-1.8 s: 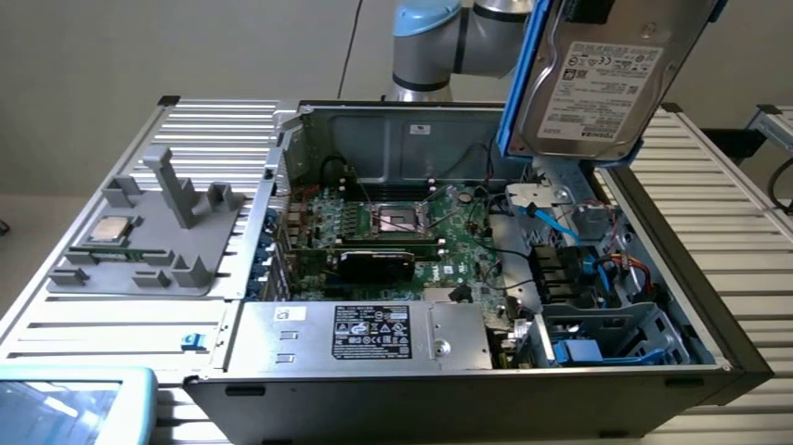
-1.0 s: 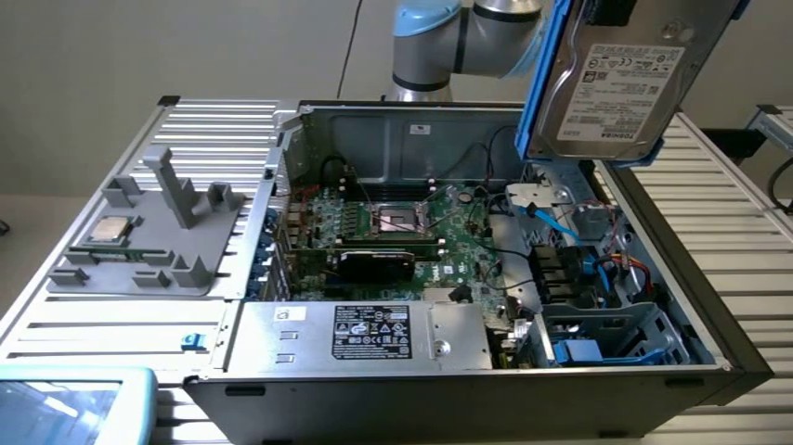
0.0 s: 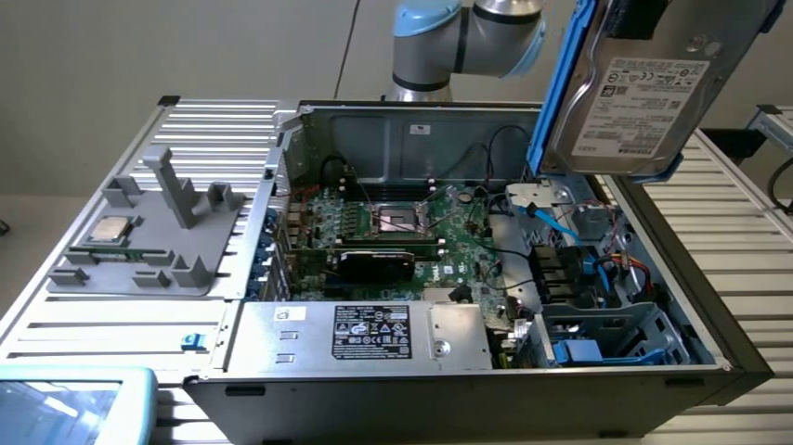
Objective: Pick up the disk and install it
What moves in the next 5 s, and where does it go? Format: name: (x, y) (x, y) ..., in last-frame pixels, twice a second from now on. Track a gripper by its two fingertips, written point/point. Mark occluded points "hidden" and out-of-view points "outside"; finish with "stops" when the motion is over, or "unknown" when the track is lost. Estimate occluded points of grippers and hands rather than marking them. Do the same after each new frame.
hard disk in blue caddy: (652, 75) (669, 90) (686, 114) (697, 135) (705, 153) (704, 160) (704, 167) (703, 173) (703, 180) (700, 192) (698, 205)
gripper: (622, 35)/(604, 18) (645, 50)/(624, 30) (664, 73)/(641, 50) (681, 100)/(656, 74) (699, 123)/(672, 95) (707, 141)/(679, 111) (701, 145)/(673, 115) (700, 146)/(672, 116) (705, 152)/(677, 122) (702, 169)/(673, 137) (700, 186)/(671, 154)

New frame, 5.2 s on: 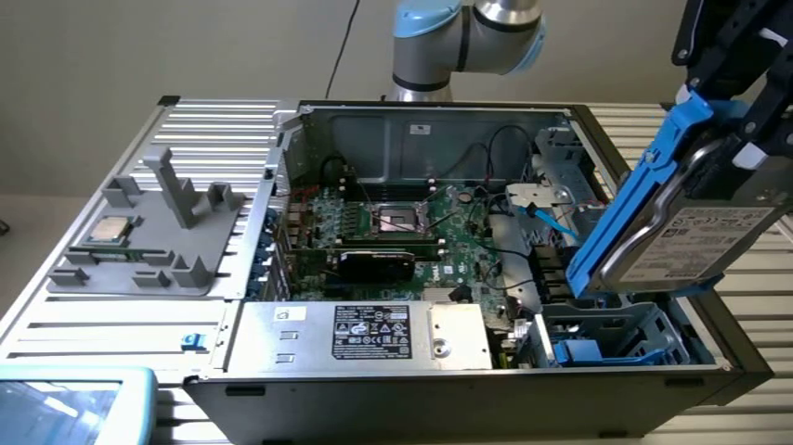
hard disk in blue caddy: (696, 211) (694, 225) (691, 237) (686, 246) (683, 252) (682, 252) (682, 252) (682, 251) (676, 252) (667, 253) (660, 259)
gripper: (700, 193)/(671, 161) (700, 211)/(670, 177) (697, 227)/(668, 193) (691, 240)/(662, 206) (689, 245)/(661, 211) (688, 245)/(660, 211) (687, 245)/(661, 211) (687, 244)/(662, 210) (680, 243)/(657, 210) (672, 247)/(650, 214) (662, 254)/(641, 221)

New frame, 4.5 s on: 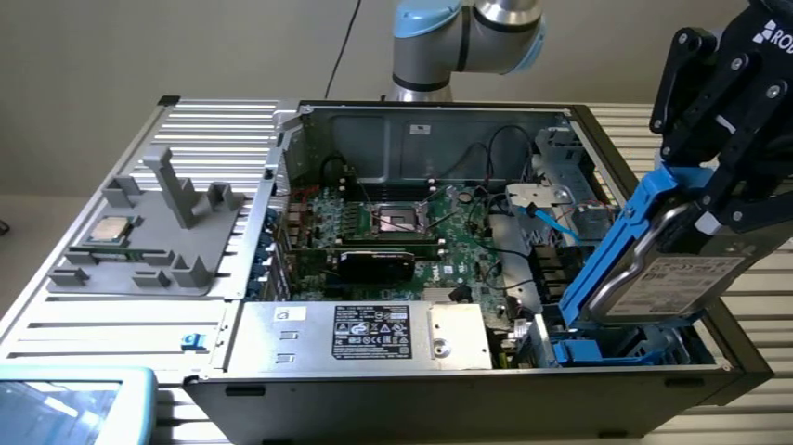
hard disk in blue caddy: (667, 253) (660, 259) (653, 265) (647, 269) (643, 271) stops
gripper: (672, 247)/(650, 214) (662, 254)/(641, 221) (654, 262)/(635, 229) (647, 267)/(629, 235) (643, 269)/(625, 237) stops

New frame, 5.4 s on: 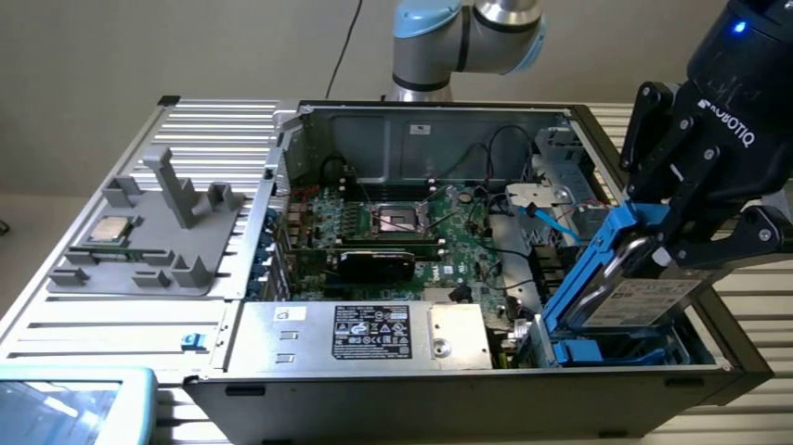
hard disk in blue caddy: (637, 274) (634, 279) (630, 284) (626, 289) (623, 293) (621, 295) (618, 298) (610, 309) (598, 325) (597, 329) (595, 332)
gripper: (636, 272)/(619, 240) (633, 277)/(616, 245) (628, 283)/(612, 251) (623, 290)/(608, 259) (620, 293)/(605, 262) (617, 295)/(602, 265) (615, 298)/(599, 268) (613, 301)/(597, 271) (613, 305)/(595, 270) (619, 313)/(592, 261) (619, 313)/(592, 261)

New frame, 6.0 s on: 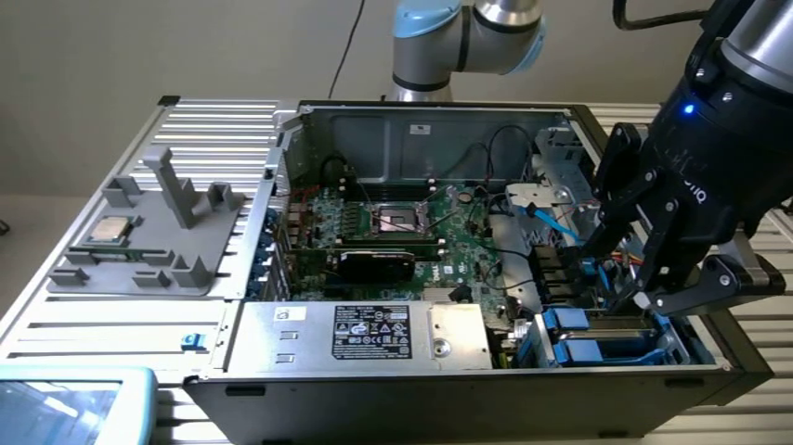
gripper: (620, 311)/(593, 258) (625, 303)/(597, 250) (626, 302)/(598, 250) (626, 302)/(598, 250) (626, 302)/(598, 250) (631, 302)/(603, 249) (647, 301)/(618, 248) (663, 300)/(632, 248) (678, 300)/(646, 247) (688, 297)/(655, 246) (680, 287)/(649, 239)

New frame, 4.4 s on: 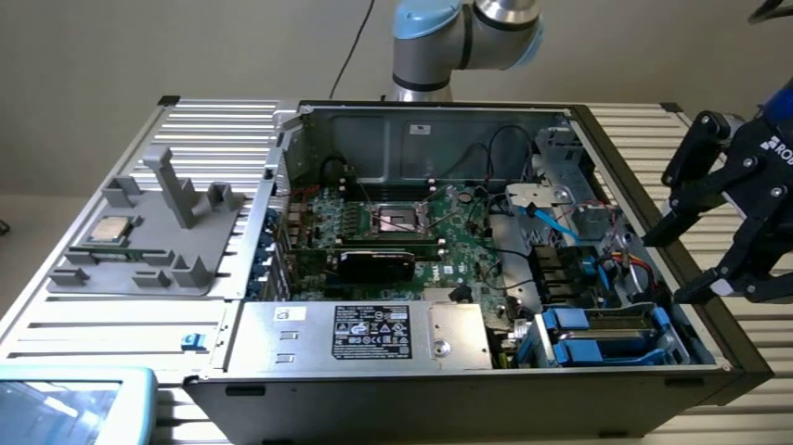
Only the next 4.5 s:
gripper: (688, 299)/(655, 247) (681, 289)/(650, 240) (679, 286)/(649, 238) (679, 289)/(649, 242) (673, 290)/(647, 243) (666, 290)/(647, 244) (659, 292)/(645, 247) (653, 297)/(642, 253) (649, 301)/(640, 258) (647, 301)/(638, 258)

